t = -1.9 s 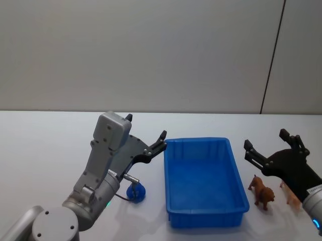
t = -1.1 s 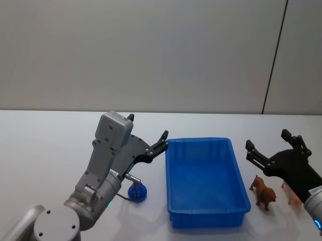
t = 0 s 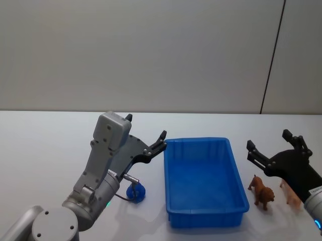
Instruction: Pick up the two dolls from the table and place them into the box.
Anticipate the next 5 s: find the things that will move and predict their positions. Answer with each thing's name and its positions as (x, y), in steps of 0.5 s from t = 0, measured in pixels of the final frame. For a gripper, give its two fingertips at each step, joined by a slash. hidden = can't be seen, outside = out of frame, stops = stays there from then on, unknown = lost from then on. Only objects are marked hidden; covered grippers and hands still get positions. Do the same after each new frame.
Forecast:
pink toy pig: (292, 191) (292, 191) (292, 191) (292, 191) (292, 191) (292, 191) (293, 191) (284, 172) (275, 153) (263, 145) (234, 180)
robot's right gripper: (248, 146)/(282, 135) (266, 156)/(299, 146) (282, 177)/(315, 168) (289, 187)/(321, 179) (283, 191)/(314, 184) (278, 194)/(309, 186) (280, 195)/(298, 190) (283, 189)/(294, 186) (280, 163)/(292, 160) (253, 145)/(265, 141) (224, 163)/(236, 158)

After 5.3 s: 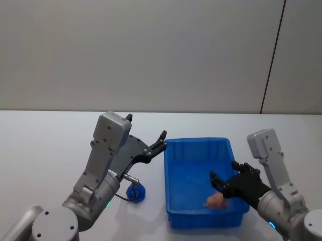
pink toy pig: (217, 200) (210, 196) stops
brown toy lion: (262, 192) (262, 192) (262, 192) (262, 192) (264, 192) (265, 188) (262, 171) (253, 151) (229, 161) (205, 170) (191, 176)
robot's right gripper: (213, 175)/(231, 166) (214, 181)/(242, 168) (239, 182)/(268, 171) (255, 190)/(285, 179) (256, 196)/(281, 187) (259, 192)/(271, 188) (259, 175)/(271, 170) (250, 151)/(262, 145) (225, 162)/(237, 155) (209, 177)/(233, 161) (225, 171)/(253, 154)

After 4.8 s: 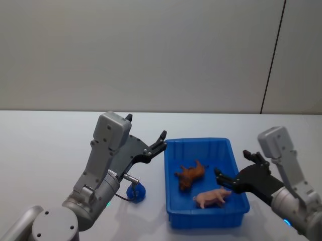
round blue toy: (136, 192) (136, 192) (136, 192) (136, 192) (136, 192) (136, 192) (136, 192) (136, 192) (148, 176) (160, 160) (169, 147)
robot's left gripper: (130, 116)/(162, 132) (130, 117)/(162, 132) (122, 129)/(153, 145) (115, 153)/(144, 169) (114, 167)/(140, 184) (119, 173)/(142, 191) (123, 178)/(144, 196) (129, 184)/(142, 196) (131, 183)/(141, 193) (139, 156)/(147, 164) (170, 139)/(180, 149)
robot's right gripper: (216, 173)/(243, 156) (237, 171)/(265, 154) (244, 170)/(272, 154) (246, 170)/(275, 154) stops

